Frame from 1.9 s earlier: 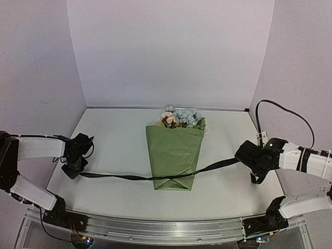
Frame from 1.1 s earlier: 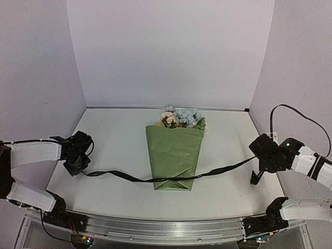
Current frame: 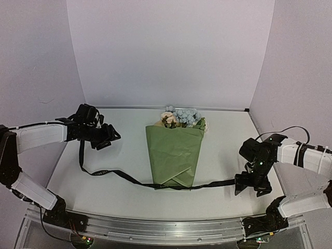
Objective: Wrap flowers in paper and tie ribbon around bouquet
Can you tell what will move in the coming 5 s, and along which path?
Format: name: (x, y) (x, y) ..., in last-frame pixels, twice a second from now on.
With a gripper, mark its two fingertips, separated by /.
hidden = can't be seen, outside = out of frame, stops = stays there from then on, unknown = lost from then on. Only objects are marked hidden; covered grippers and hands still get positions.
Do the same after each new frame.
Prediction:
black printed ribbon: (161, 186) (162, 186) (162, 186) (162, 187) (163, 189) (163, 190) (164, 191) (169, 191) (174, 191) (175, 183) (175, 177)
left gripper: (121, 137)/(110, 145) (128, 142)/(121, 149) (124, 170)/(119, 173) (121, 169)/(119, 172) (122, 169)/(120, 171) (117, 167)/(116, 170) (114, 167)/(112, 169) (113, 167)/(112, 169) (112, 167)/(111, 170) (112, 168)/(110, 170) (112, 166)/(106, 172)
right gripper: (236, 195)/(257, 197) (221, 193)/(242, 196) (225, 193)/(245, 196) (230, 192)/(251, 196) (235, 190)/(256, 194) (247, 176)/(267, 183) (256, 167)/(274, 176) (262, 167)/(274, 173) (269, 167)/(273, 170) (269, 165)/(280, 168) (251, 160)/(268, 165)

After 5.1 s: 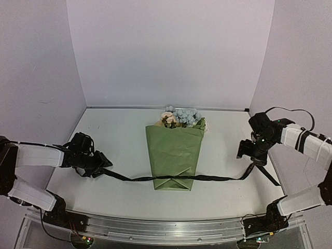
black printed ribbon: (175, 177) (175, 177) (175, 178) (175, 191) (175, 193) stops
left gripper: (113, 165)/(103, 173) (130, 158)/(121, 165) (151, 171)/(145, 174) (153, 183)/(148, 186) (152, 183)/(147, 185) (147, 152)/(138, 158) (154, 158)/(146, 163) (157, 157)/(150, 162) (154, 160)/(146, 165) (153, 163)/(146, 167) (153, 162)/(150, 165)
right gripper: (237, 158)/(254, 164) (205, 161)/(221, 166) (190, 170)/(200, 173) (196, 179)/(205, 183) (202, 183)/(214, 188) (191, 164)/(208, 172) (186, 161)/(200, 170) (189, 164)/(194, 168) (189, 162)/(192, 164) stops

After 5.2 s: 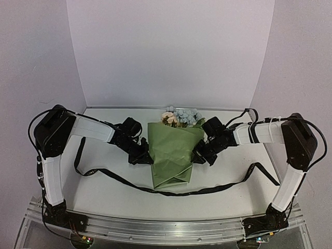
bouquet in green paper: (175, 146) (174, 149) (174, 152) (175, 154) (175, 157) stops
black printed ribbon: (175, 195) (175, 195) (175, 195) (175, 195) (175, 195) (175, 195) (175, 195) (175, 194) (175, 194) (175, 193) (175, 187)
left gripper: (154, 162)/(152, 163) (153, 164)/(151, 166) (148, 165)/(145, 167) (134, 162)/(129, 167) (121, 159)/(114, 166) (109, 162)/(101, 173) (102, 164)/(95, 175) (99, 165)/(96, 170) (99, 165)/(97, 169) (99, 165)/(97, 168) (100, 161)/(98, 163)
right gripper: (191, 160)/(193, 162) (190, 166)/(192, 168) (193, 171)/(197, 174) (205, 174)/(212, 179) (216, 177)/(227, 184) (227, 178)/(240, 187) (234, 181)/(245, 188) (236, 181)/(244, 187) (239, 178)/(244, 182) (240, 177)/(244, 179) (241, 171)/(243, 173)

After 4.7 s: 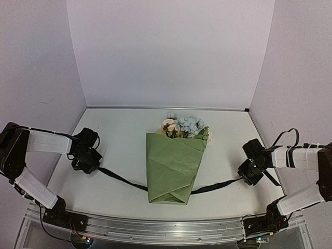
black printed ribbon: (175, 193) (175, 181) (175, 175) (180, 174) (187, 173) (193, 172) (194, 172) (194, 172) (194, 172) (194, 171) (198, 167)
left gripper: (100, 165)/(98, 168) (101, 156)/(99, 159) (106, 145)/(104, 148) (128, 144)/(124, 148) (154, 146)/(148, 150) (180, 147)/(171, 153) (149, 138)/(142, 144) (144, 148)/(140, 160) (145, 147)/(144, 156) (144, 144)/(143, 145) (181, 110)/(180, 114)
right gripper: (241, 177)/(243, 179) (242, 166)/(244, 168) (243, 161)/(245, 163) (241, 160)/(244, 162) (239, 160)/(241, 162) (237, 160)/(239, 162) (236, 159)/(238, 161) (236, 159)/(238, 161) (236, 159)/(238, 161) (234, 157)/(240, 162) (243, 154)/(257, 167)

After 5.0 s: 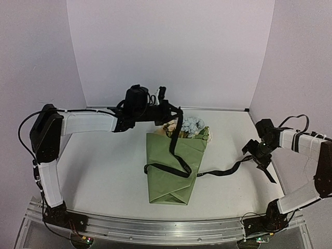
black printed ribbon: (198, 167) (207, 173) (210, 175) (209, 174) (206, 173) (198, 175) (194, 176) stops
left gripper: (181, 110)/(180, 114) (223, 150)/(221, 153) (238, 167)/(236, 170) (235, 163)/(232, 166) (215, 149)/(209, 152) (174, 140)/(167, 145) (157, 138)/(149, 144) (154, 142)/(146, 148) (151, 145)/(143, 150) (150, 149)/(142, 152) (155, 156)/(148, 158)
right gripper: (243, 154)/(257, 167) (248, 152)/(259, 164) (251, 152)/(258, 160) (252, 151)/(254, 153) (243, 136)/(245, 138) (210, 149)/(213, 152) (190, 153)/(201, 156) (184, 153)/(198, 158) (184, 156)/(192, 160) (184, 155)/(188, 157) (183, 150)/(185, 153)

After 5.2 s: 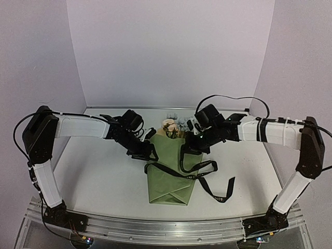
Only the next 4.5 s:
left gripper: (158, 159)/(153, 161) (157, 162)/(154, 163) (156, 164)/(154, 165) (155, 164)/(153, 165) (153, 163)/(151, 164) (156, 164)/(154, 165) (154, 163)/(152, 164) (153, 162)/(150, 164) (153, 165)/(150, 166) (154, 166)/(152, 168)
right gripper: (182, 148)/(184, 151) (175, 156)/(178, 159) (165, 169)/(168, 171) (164, 178)/(166, 179) (166, 184)/(169, 185) (168, 186)/(172, 188) (166, 181)/(170, 182) (164, 174)/(169, 174) (163, 166)/(170, 168) (168, 165)/(180, 166)

